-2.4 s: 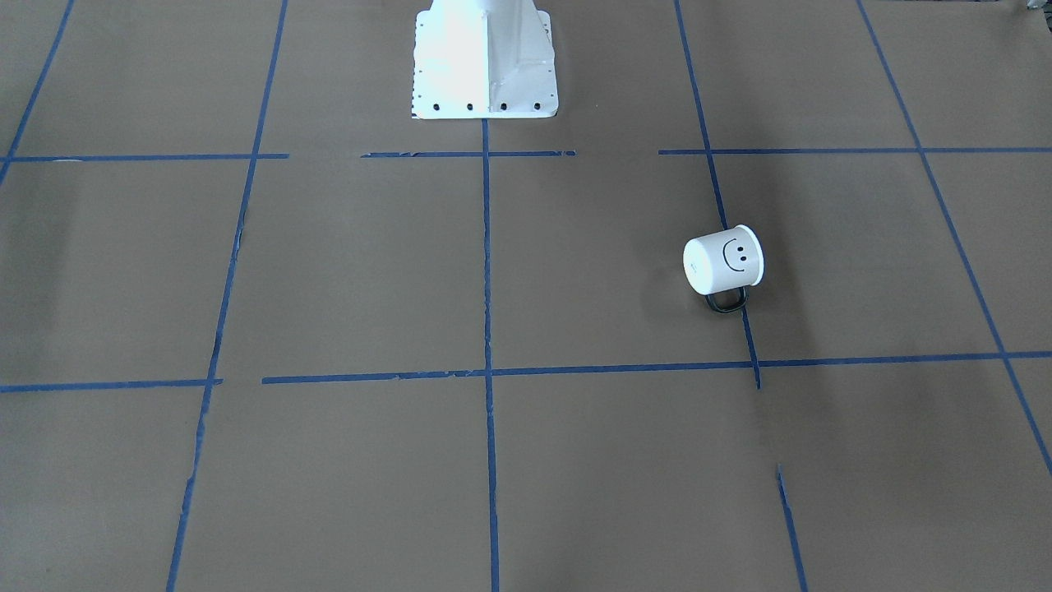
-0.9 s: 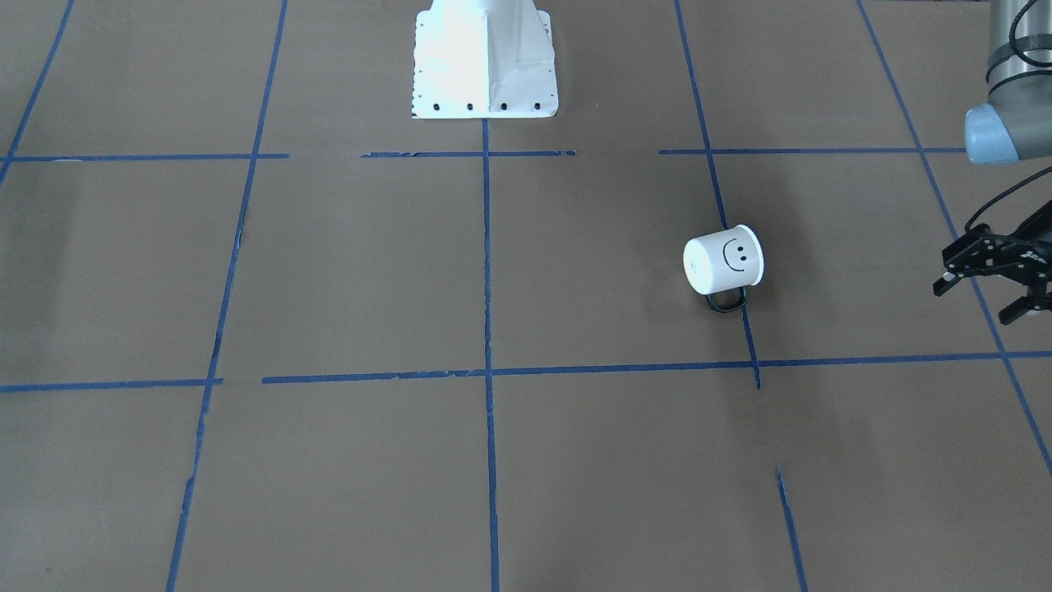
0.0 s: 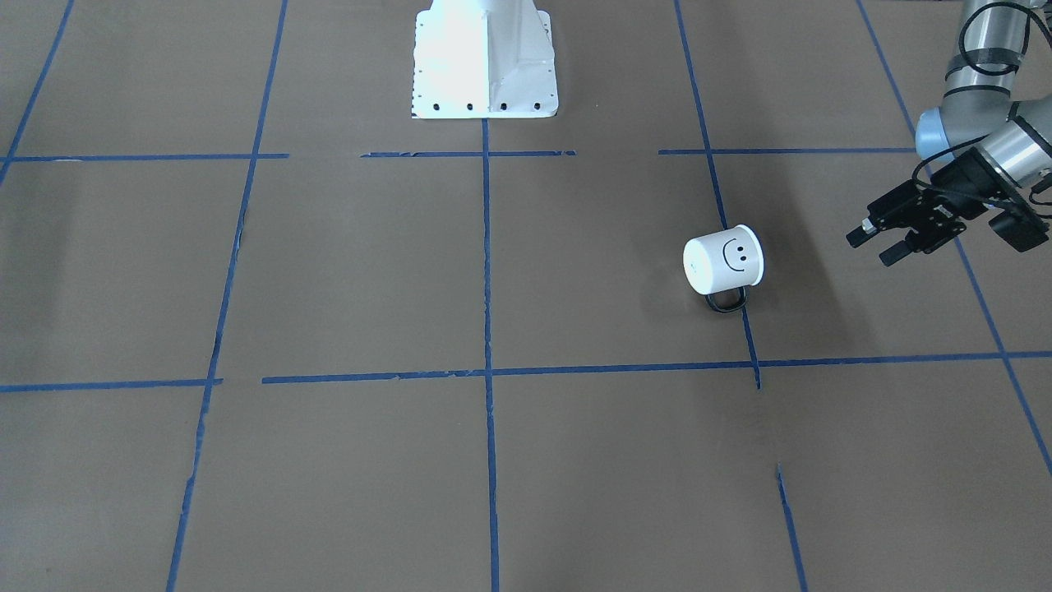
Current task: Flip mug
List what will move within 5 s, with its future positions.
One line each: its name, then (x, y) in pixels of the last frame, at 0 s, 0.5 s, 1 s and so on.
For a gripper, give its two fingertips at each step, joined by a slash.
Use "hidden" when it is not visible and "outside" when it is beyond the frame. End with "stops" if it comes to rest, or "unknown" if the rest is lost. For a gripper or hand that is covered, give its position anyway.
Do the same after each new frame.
white smiley mug with black handle: (723, 263) (723, 263) (723, 263) (723, 263) (715, 249) (708, 236) (698, 224) (665, 228) (632, 233) (585, 253) (536, 274)
robot's left gripper: (862, 253)/(837, 238) (799, 247)/(786, 235) (774, 248)/(766, 236) (750, 250)/(743, 238) (733, 251)/(726, 239) (720, 248)/(718, 246) (696, 215)/(696, 214) (659, 211)/(658, 211) (578, 232)/(575, 232) (512, 255)/(508, 254) (483, 275)/(479, 275)

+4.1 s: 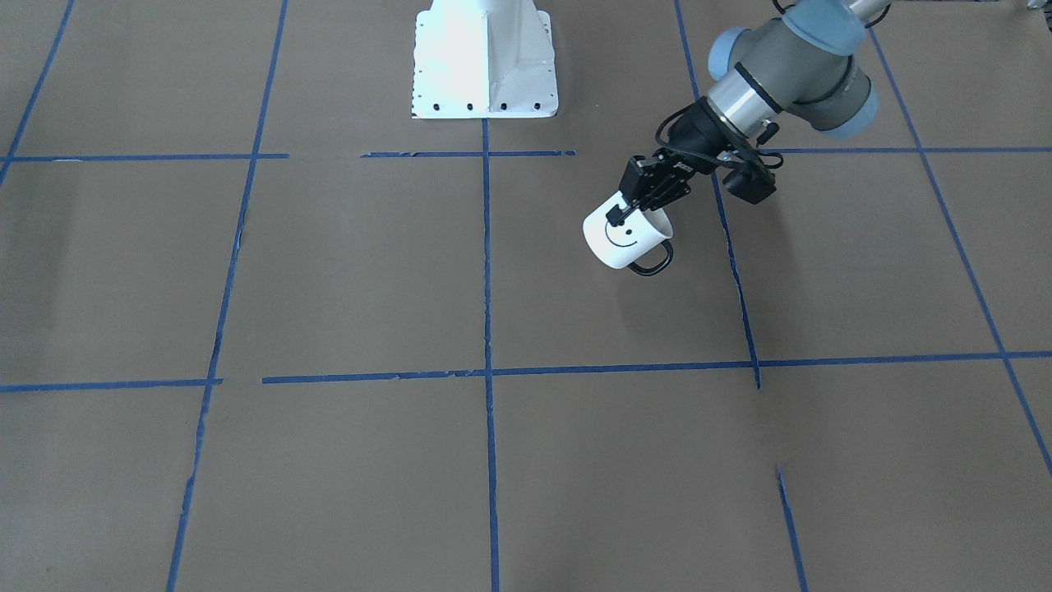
white smiley mug with black handle: (628, 233) (579, 255) (531, 277) (506, 283) (501, 277) (496, 271) (489, 266) stops
robot's left gripper: (569, 234)/(566, 234) (507, 258)/(503, 257) (481, 277)/(477, 277) (472, 277)/(468, 276) (475, 277)/(472, 276) (469, 265)/(465, 264) (465, 255)/(452, 250) (480, 249)/(427, 232) (497, 244)/(435, 226) (603, 274)/(532, 250) (757, 305)/(684, 277)

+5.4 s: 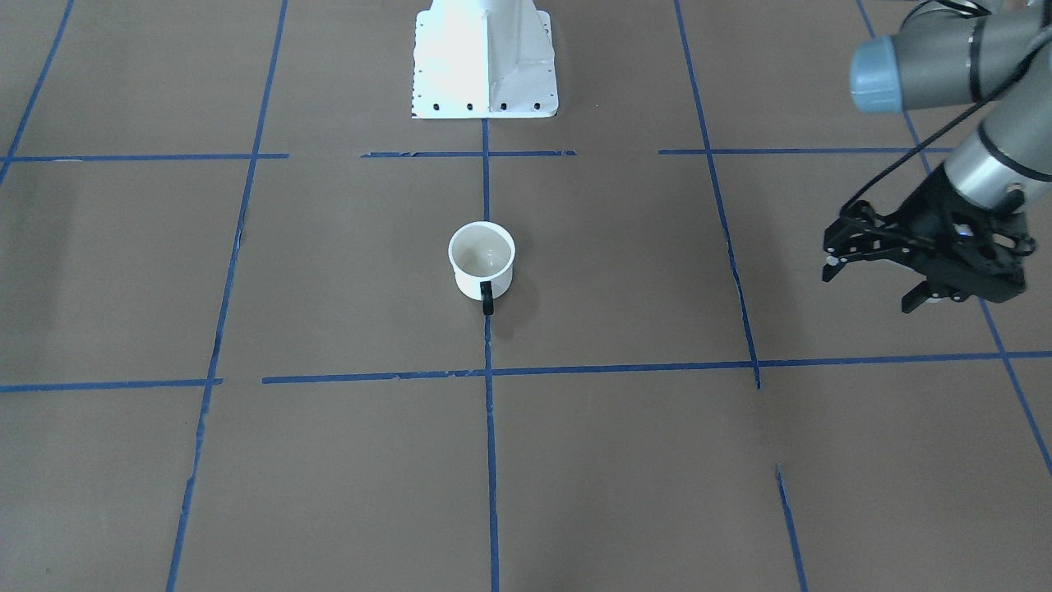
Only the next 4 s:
robot's left gripper: (898, 307)/(826, 278) outside/(994, 260) outside outside outside outside stops

